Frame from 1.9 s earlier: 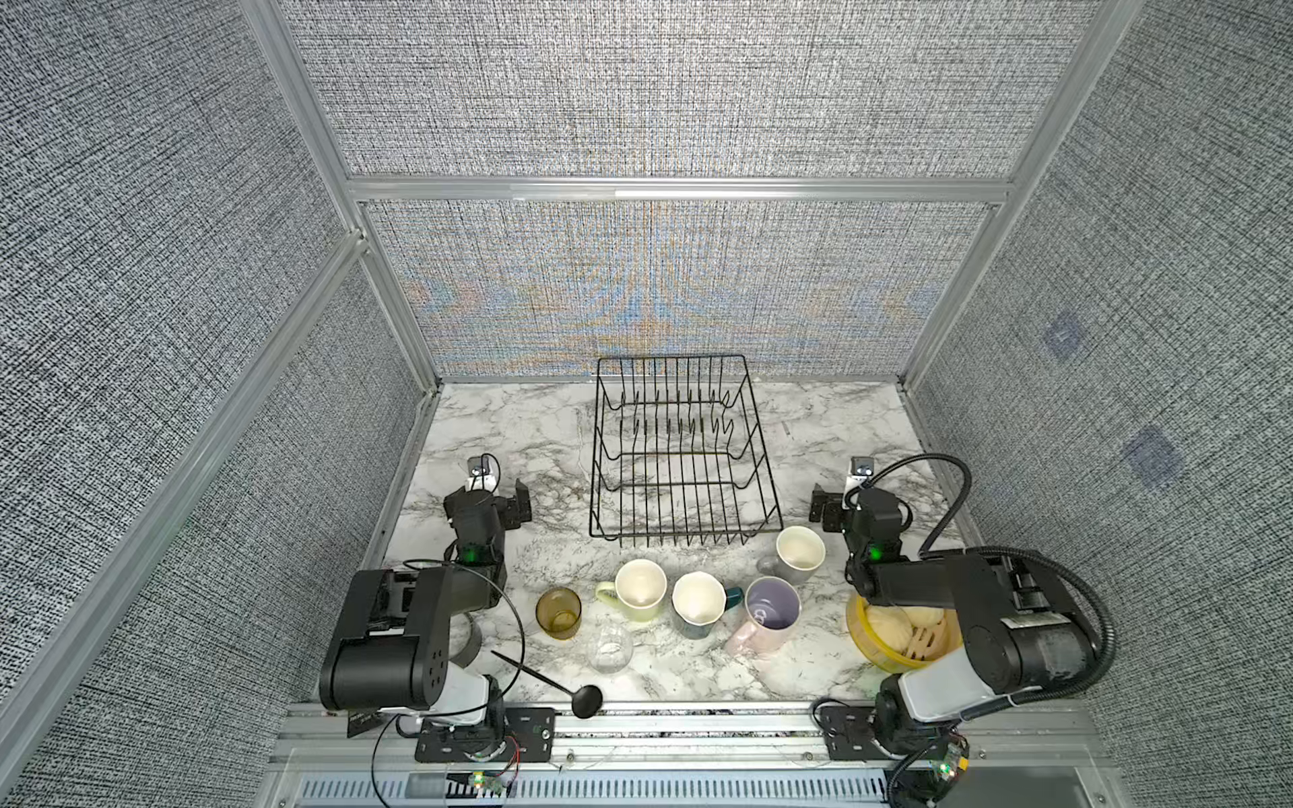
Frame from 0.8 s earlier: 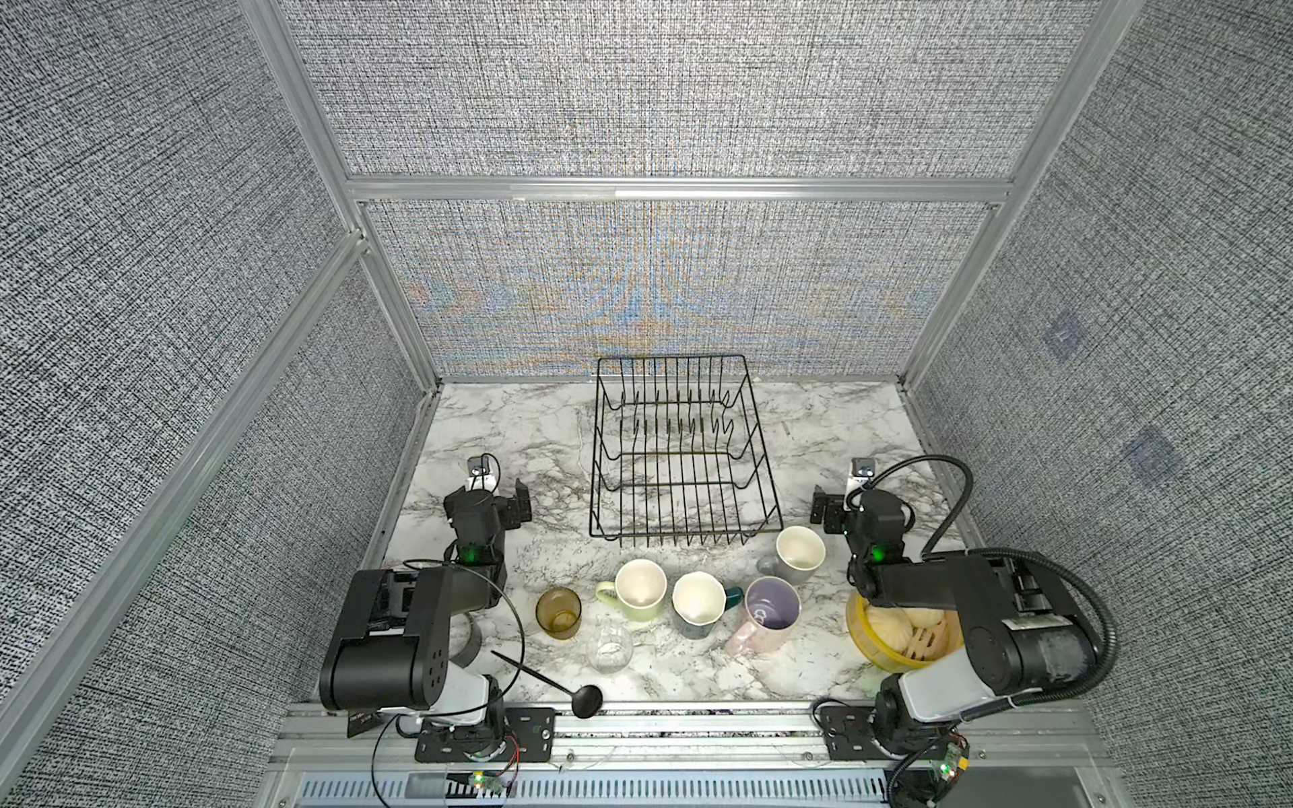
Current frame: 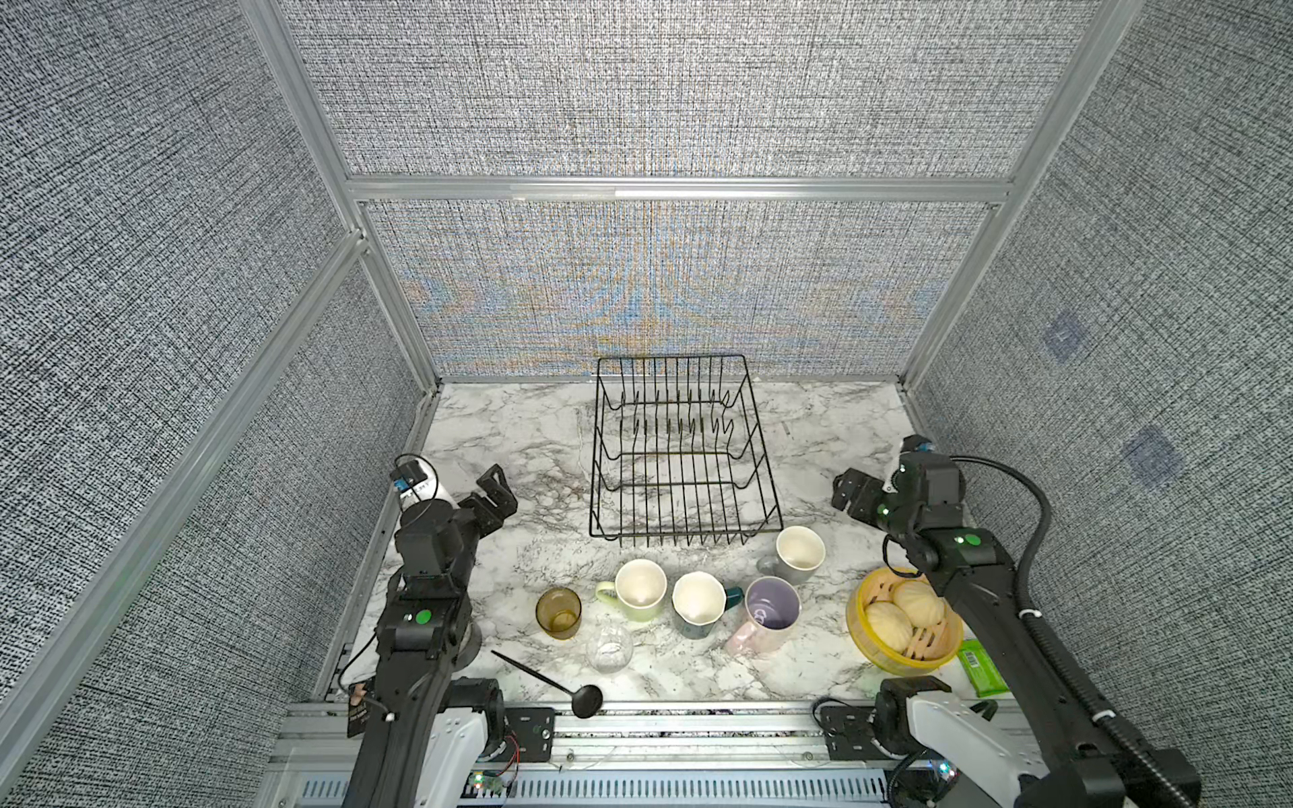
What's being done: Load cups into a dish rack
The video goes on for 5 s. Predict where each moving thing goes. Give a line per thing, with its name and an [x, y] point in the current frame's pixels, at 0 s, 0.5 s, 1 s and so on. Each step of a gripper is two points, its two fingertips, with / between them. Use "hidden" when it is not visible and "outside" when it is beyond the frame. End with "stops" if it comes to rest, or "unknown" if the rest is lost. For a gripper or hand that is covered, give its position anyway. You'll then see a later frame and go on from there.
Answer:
gray mug: [794, 555] [794, 555] [798, 558] [838, 534] [822, 502] [780, 491] [759, 489] [753, 489] [738, 481] [701, 455] [659, 457]
robot's left gripper: [449, 497]/[497, 469] [489, 487]/[534, 467] [516, 481]/[557, 466] [551, 471]/[588, 461] [640, 471]/[665, 468] [708, 488]/[724, 470] [745, 495]/[760, 471] [748, 487]/[758, 469] [739, 475]/[751, 453] [688, 445]/[708, 425] [635, 446]/[671, 438]
robot's right gripper: [836, 481]/[883, 500] [799, 552]/[842, 562] [812, 563]/[820, 565] [858, 540]/[862, 541] [836, 498]/[839, 498] [789, 476]/[790, 475] [747, 474]/[748, 472] [748, 467]/[750, 464] [744, 464]/[751, 455] [752, 468]/[774, 457] [792, 510]/[832, 503]

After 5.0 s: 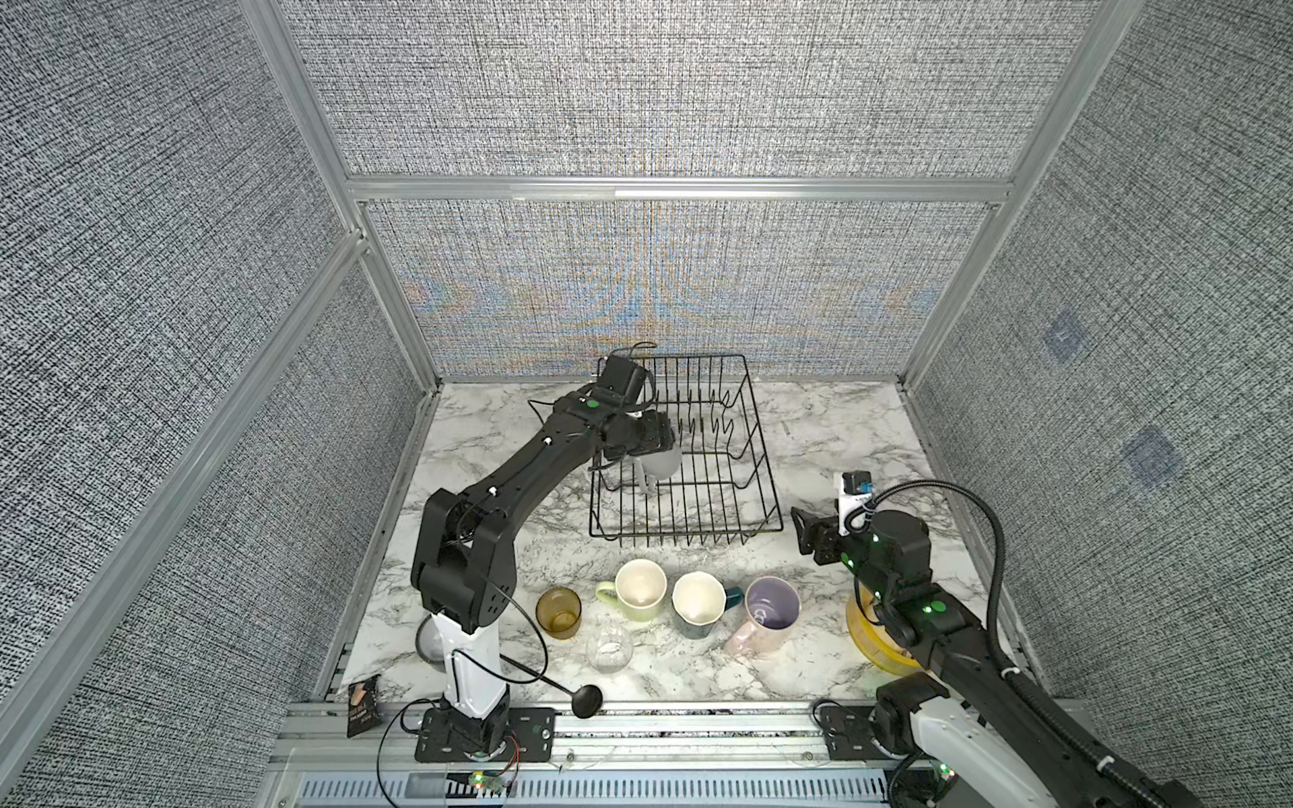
robot's left gripper: [635, 446]/[671, 438] [616, 441]/[653, 440] [621, 448]/[657, 448] [619, 445]/[656, 444] [624, 445]/[668, 444] [616, 442]/[657, 441] [617, 431]/[660, 429] [592, 458]/[641, 454] [533, 499]/[586, 486] [504, 522]/[558, 502] [486, 540]/[534, 510]
robot's right gripper: [792, 510]/[832, 503] [793, 501]/[834, 497] [796, 502]/[837, 500] [796, 496]/[843, 498] [791, 503]/[837, 505] [788, 509]/[829, 510] [785, 503]/[830, 504] [730, 525]/[757, 504] [653, 598]/[662, 561] [612, 652]/[614, 620] [598, 684]/[599, 660]

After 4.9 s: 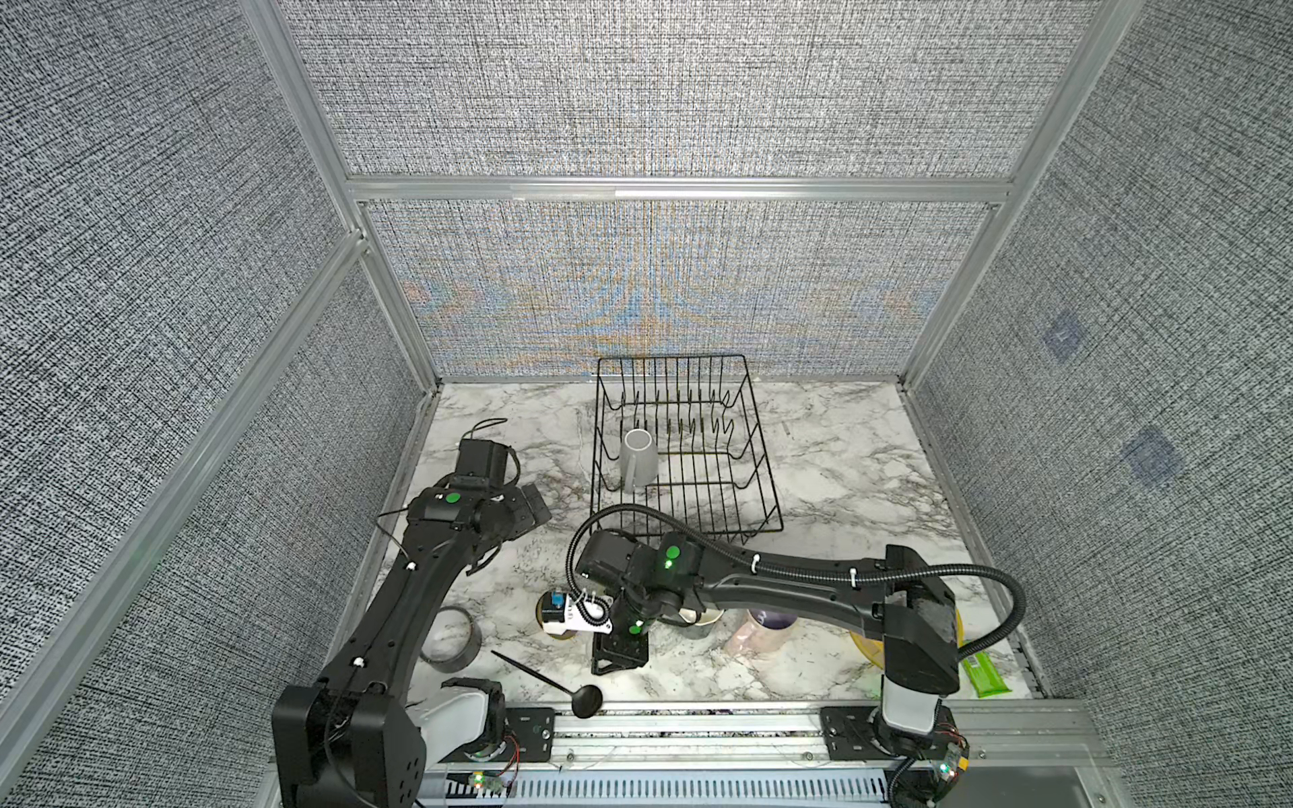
clear glass: [610, 644] [610, 652] [610, 630] [645, 539] [676, 467] [673, 442] [666, 444] [665, 443] [673, 433] [682, 430] [685, 435]
robot's left gripper: [489, 540]/[539, 511] [491, 536]/[535, 503] [497, 518]/[540, 485] [538, 465]/[571, 441] [616, 445]/[632, 427] [632, 461]/[653, 443] [650, 456]/[666, 440] [650, 454]/[663, 441] [650, 444]/[670, 433] [664, 435]/[693, 434] [667, 436]/[697, 440]
robot's right gripper: [597, 672]/[598, 649] [603, 689]/[606, 666] [600, 661]/[600, 659] [646, 534]/[647, 534] [689, 456]/[689, 457] [688, 427]/[688, 427] [677, 429]/[677, 429] [682, 428]/[678, 434] [724, 429]/[714, 448] [764, 460]/[783, 467] [774, 484]/[800, 488]

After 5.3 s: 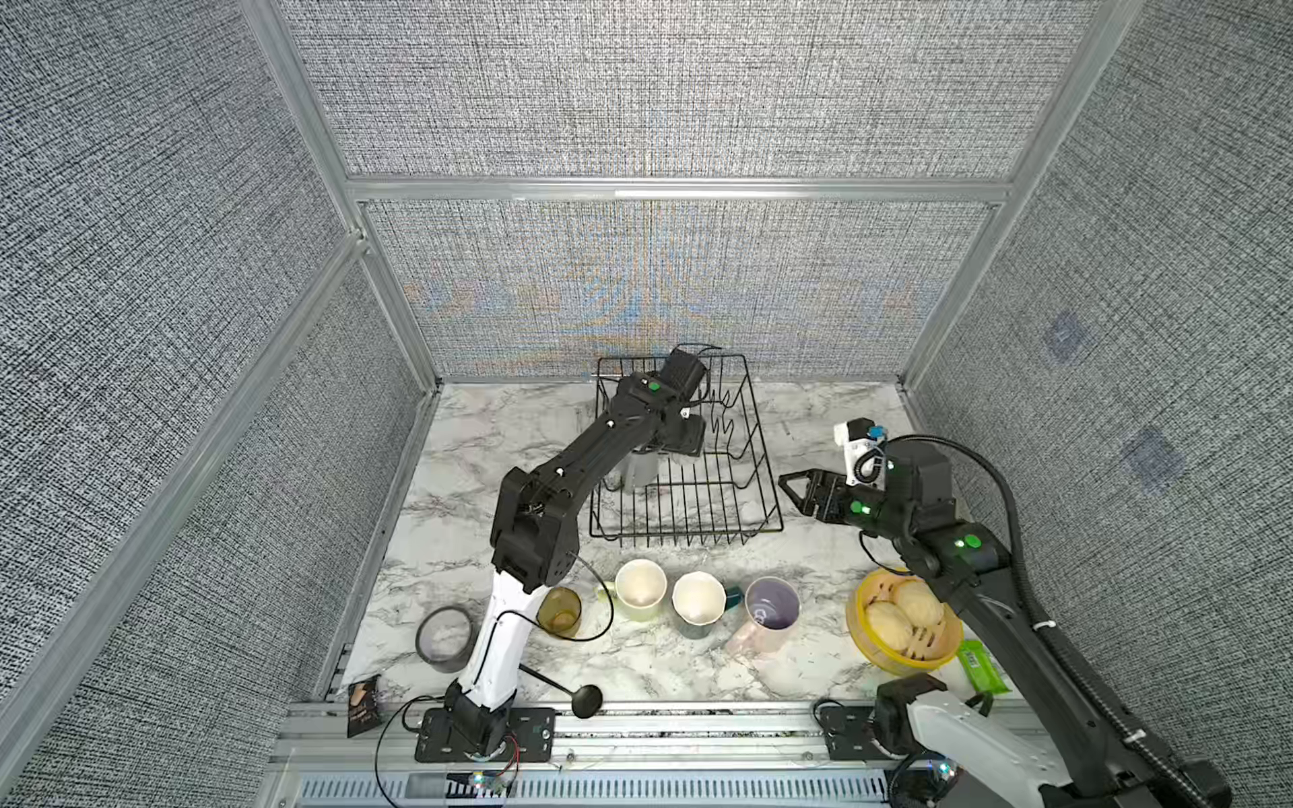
amber glass: [560, 612] [560, 612] [560, 612] [560, 612] [560, 612] [560, 612] [560, 612] [560, 611] [567, 594] [594, 551] [650, 502]
robot's left gripper: [667, 441]/[697, 446] [668, 443]/[697, 449] [668, 447]/[697, 454] [665, 451]/[698, 459] [667, 428]/[703, 436] [605, 488]/[645, 493] [555, 577]/[595, 575] [564, 607]/[587, 604] [583, 598]/[586, 598] [592, 530]/[595, 530] [667, 466]/[670, 465]
robot's right gripper: [780, 479]/[806, 484] [786, 484]/[813, 488] [789, 491]/[817, 492] [790, 496]/[818, 497] [786, 487]/[830, 485] [787, 488]/[834, 489] [781, 468]/[827, 473] [786, 469]/[832, 476] [787, 471]/[832, 478] [768, 470]/[806, 478] [749, 464]/[767, 478]

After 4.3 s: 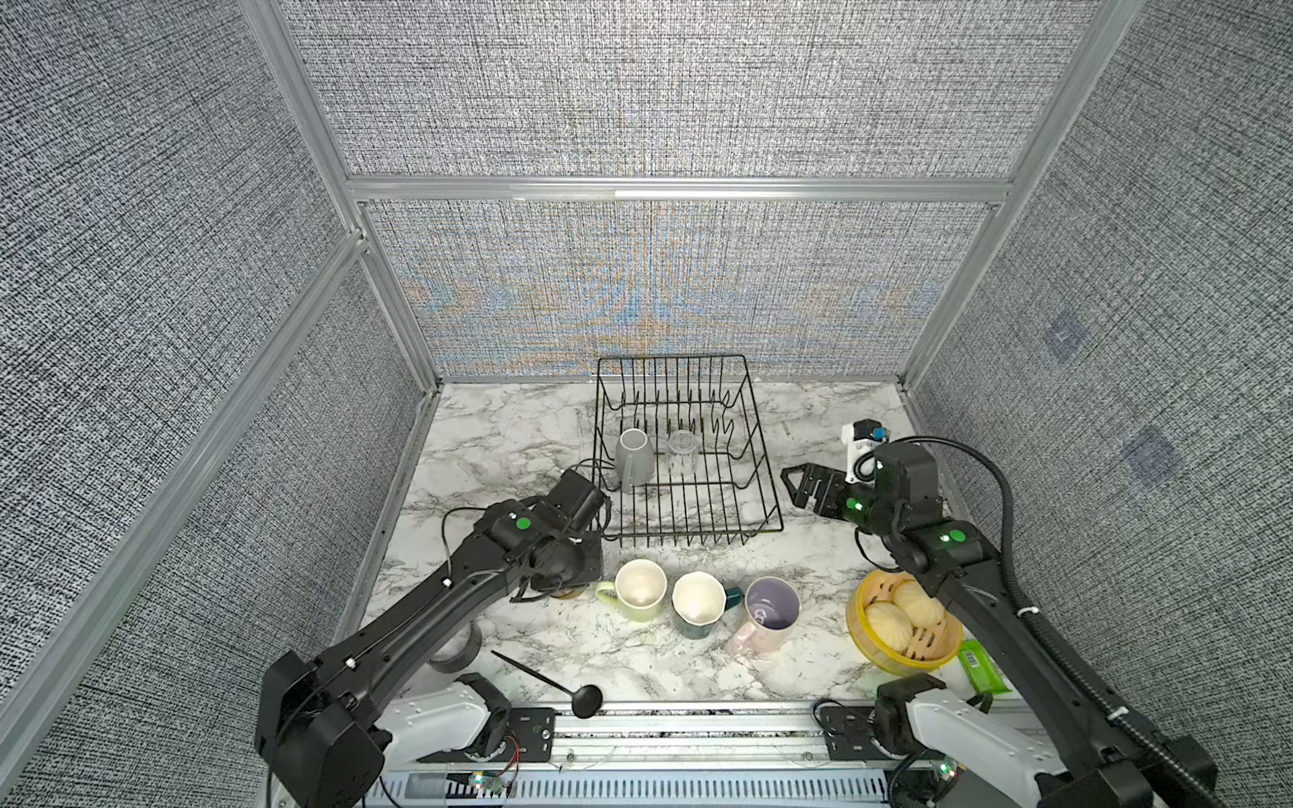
amber glass: [568, 574] [624, 525] [680, 476] [714, 458] [729, 457] [733, 459] [737, 457] [733, 454] [723, 454] stops
robot's left gripper: [584, 574]/[587, 574] [627, 485]/[630, 484] [698, 456]/[699, 456] [719, 448]/[720, 447] [734, 449]/[736, 448] [738, 445]/[740, 443] [715, 456]/[726, 449] [628, 465]/[657, 458] [530, 501]/[587, 490] [508, 528]/[566, 517] [512, 520]/[570, 512]
robot's right gripper: [783, 473]/[826, 483] [752, 477]/[781, 483] [739, 462]/[744, 485] [747, 460]/[739, 489] [741, 435]/[728, 460] [737, 432]/[725, 454] [738, 437]/[735, 456] [732, 438]/[754, 444] [713, 446]/[741, 442] stops

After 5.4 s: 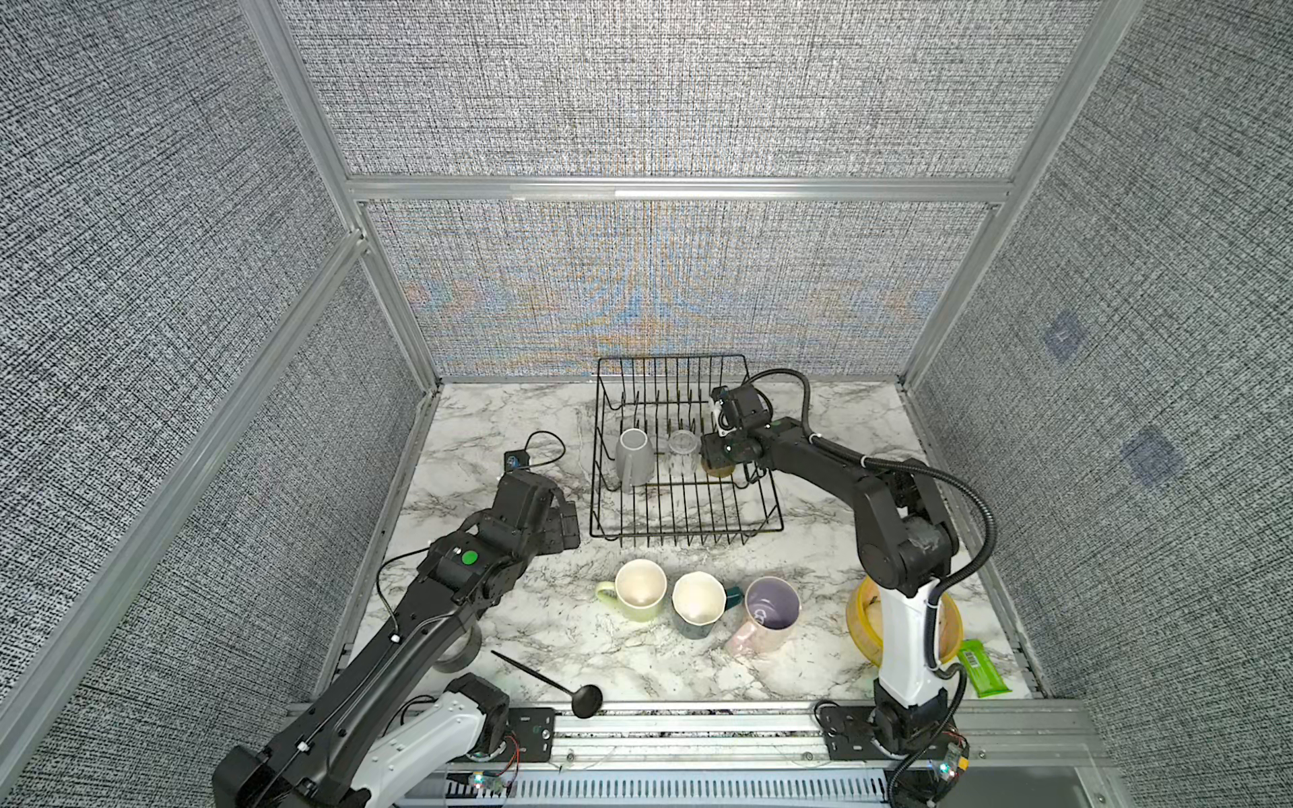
light green mug: [638, 590] [638, 590] [638, 590] [638, 590] [638, 590] [638, 590] [636, 591] [634, 581] [636, 550] [657, 498] [709, 473]
robot's left gripper: [510, 520]/[569, 513] [512, 522]/[570, 517] [526, 534]/[581, 526] [576, 553]/[615, 551] [594, 574]/[628, 574] [613, 566]/[639, 571] [620, 577]/[631, 580] [614, 589]/[617, 590] [608, 546]/[612, 546] [633, 492]/[636, 491] [683, 476]/[686, 475]
robot's right gripper: [706, 451]/[732, 444] [703, 448]/[736, 441] [709, 439]/[751, 432] [757, 430]/[809, 428] [776, 460]/[827, 466] [783, 459]/[833, 467] [788, 472]/[839, 480] [778, 470]/[824, 482] [756, 470]/[793, 475] [738, 476]/[756, 473] [733, 514]/[734, 484]

